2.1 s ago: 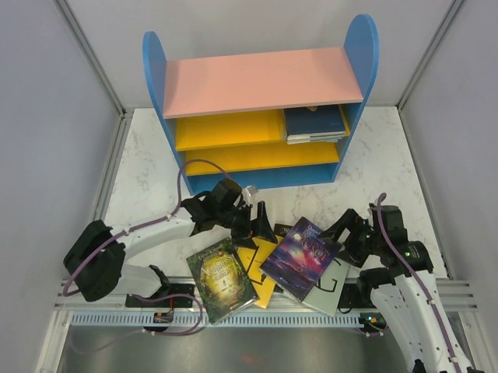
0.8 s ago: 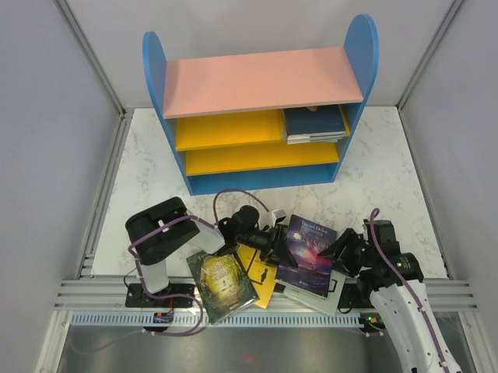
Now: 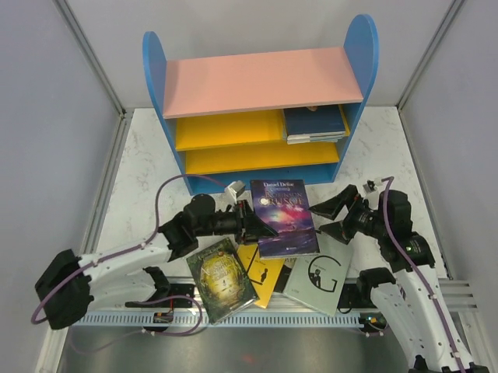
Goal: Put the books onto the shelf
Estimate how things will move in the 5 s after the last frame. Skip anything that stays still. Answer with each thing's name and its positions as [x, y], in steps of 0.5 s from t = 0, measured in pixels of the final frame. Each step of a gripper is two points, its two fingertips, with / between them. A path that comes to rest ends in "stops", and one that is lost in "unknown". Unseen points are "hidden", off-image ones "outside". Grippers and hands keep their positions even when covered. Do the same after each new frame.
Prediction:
purple Robinson Crusoe book: [284, 218] [251, 209] [225, 201] [214, 194] [216, 185] [227, 176] [239, 167] [264, 146] [295, 122] [321, 102] [311, 108]
robot's left gripper: [276, 236]/[278, 234] [250, 227]/[251, 225] [225, 219]/[226, 216] [221, 214]/[222, 212] [223, 207]/[224, 204] [235, 211]/[245, 201] [229, 215]/[244, 204] [224, 216]/[238, 206] [216, 219]/[230, 210] [213, 221]/[227, 212] [212, 221]/[226, 211]
robot's right gripper: [310, 209]/[319, 226] [281, 194]/[293, 208] [257, 212]/[269, 225] [246, 195]/[251, 207] [245, 191]/[246, 195] [250, 189]/[251, 191] [257, 183]/[258, 186] [277, 153]/[277, 156] [308, 128]/[308, 132] [334, 111]/[333, 116] [326, 117]/[326, 122]

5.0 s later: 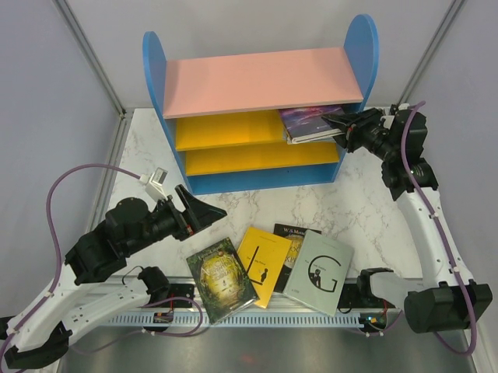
purple Robinson Crusoe book: [310, 107] [319, 114] [318, 121] [317, 126] [316, 124] [315, 120] [315, 117] [314, 114] [314, 109] [314, 105] [314, 103]
robot's left gripper: [212, 221]/[226, 211] [211, 221]/[225, 211] [213, 220]/[228, 211] [214, 220]/[229, 210] [215, 220]/[231, 210] [217, 220]/[233, 210] [217, 220]/[233, 210] [218, 220]/[234, 210] [216, 220]/[232, 210] [217, 220]/[234, 210] [221, 223]/[239, 214]
robot's right gripper: [325, 116]/[325, 121] [337, 123]/[337, 128] [334, 123]/[333, 137] [329, 134]/[328, 150] [328, 145]/[327, 149] [325, 132]/[325, 136] [324, 134]/[324, 153] [324, 147]/[324, 155] [322, 139]/[322, 144] [321, 136]/[321, 139] [324, 141]/[326, 155]

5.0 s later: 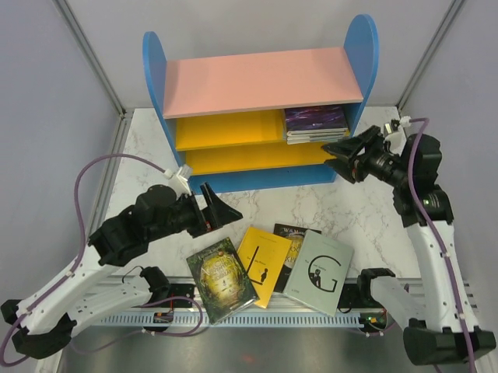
yellow Little Prince book: [258, 266] [258, 266] [258, 266] [258, 267] [258, 263] [259, 260] [260, 248] [259, 242] [246, 211] [241, 205] [236, 202]
green Alice in Wonderland book: [223, 281] [223, 281] [223, 281] [220, 282] [210, 282] [200, 283] stops
robot's left gripper: [223, 223]/[241, 215] [232, 240]/[256, 233] [233, 240]/[255, 233] [243, 245]/[263, 239] [248, 249]/[263, 242] [254, 249]/[265, 241] [251, 231]/[252, 229] [249, 228]/[249, 228] [230, 195]/[230, 194] [225, 194]/[225, 193] [221, 191]/[221, 190]
robot's right gripper: [324, 146]/[327, 160] [293, 238]/[307, 247] [280, 247]/[298, 252] [271, 254]/[288, 258] [277, 251]/[286, 253] [271, 235]/[272, 236] [279, 221]/[279, 222] [267, 213]/[274, 218] [266, 218]/[270, 225] [252, 220]/[255, 226] [250, 226]/[251, 227]

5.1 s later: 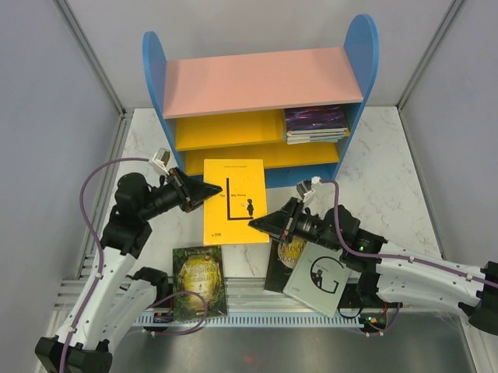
yellow Little Prince book: [235, 201] [217, 181] [211, 167] [206, 152] [202, 143] [202, 143] [201, 142] [204, 130] stops
robot's left gripper: [220, 190]/[221, 189] [209, 186]/[217, 178] [191, 199]/[207, 192] [187, 208]/[204, 201] [189, 210]/[206, 203] [191, 212]/[208, 204] [192, 212]/[208, 206] [191, 214]/[207, 208] [191, 216]/[207, 210] stops
robot's right gripper: [250, 224]/[250, 225] [232, 202]/[232, 202] [227, 165]/[227, 165] [209, 161]/[210, 162] [202, 154]/[213, 168] [197, 175]/[204, 183] [200, 175]/[203, 179] [204, 153]/[210, 161] [200, 145]/[209, 158] [199, 145]/[211, 162] [204, 159]/[207, 163]

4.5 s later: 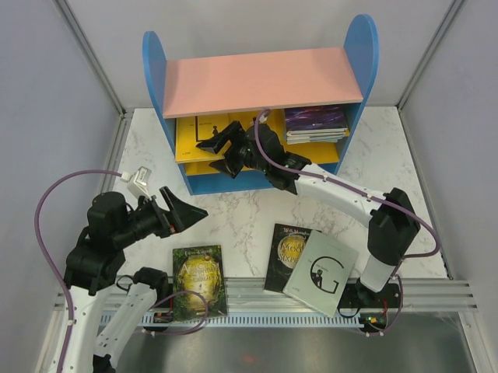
yellow Little Prince book: [202, 127] [202, 127] [202, 126] [202, 120] [202, 115] stops
green Alice in Wonderland book: [199, 283] [199, 283] [199, 283] [199, 283] [199, 283] [199, 283] [199, 283] [199, 283] [198, 283] [195, 282] [218, 264]
robot's left gripper: [190, 217]/[206, 211] [189, 218]/[205, 213] [189, 218]/[205, 213] [188, 218]/[205, 212] [187, 215]/[205, 209] [178, 235]/[201, 222] [170, 259]/[195, 244] [165, 264]/[188, 247] [166, 261]/[189, 243] [171, 261]/[194, 243] [176, 234]/[199, 218]
robot's right gripper: [200, 145]/[212, 162] [204, 162]/[205, 163] [198, 171]/[198, 171] [195, 163]/[195, 163] [193, 164]/[195, 166] [210, 230]/[230, 235] [222, 266]/[244, 267] [220, 269]/[241, 269] [204, 277]/[224, 279] [202, 279]/[207, 282] [228, 263]/[229, 263]

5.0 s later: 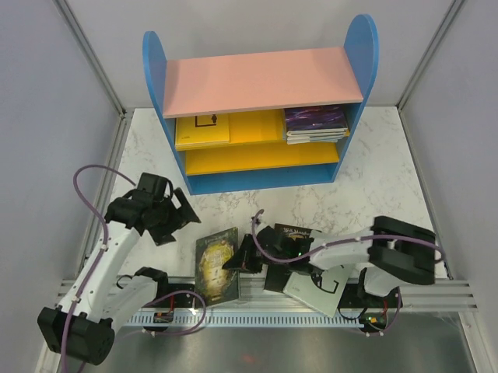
purple Robinson Crusoe book: [314, 103] [314, 103] [314, 103] [314, 103] [314, 103] [314, 103] [314, 103] [311, 102] [309, 102] [303, 99] [309, 98]
green Alice in Wonderland book: [217, 267] [240, 208] [236, 204] [233, 201] [229, 189] [226, 178] [222, 166] [214, 150] [206, 134] [204, 128] [204, 127]
robot's left gripper: [175, 238]/[198, 222] [199, 215]/[215, 204] [220, 220]/[225, 210] [221, 208]/[221, 207] [214, 190]/[214, 189] [211, 184]/[211, 183] [209, 184]/[212, 177] [201, 200]/[212, 188] [193, 211]/[205, 201] [189, 217]/[203, 208] [191, 216]/[205, 207]
robot's right gripper: [225, 266]/[226, 267] [250, 211]/[251, 212] [247, 204]/[247, 204] [237, 196]/[244, 204] [236, 199]/[241, 210] [239, 199]/[240, 201] [240, 189]/[240, 190] [236, 167]/[237, 168] [220, 152]/[220, 153] [214, 139]/[220, 152] [229, 142]/[236, 161]

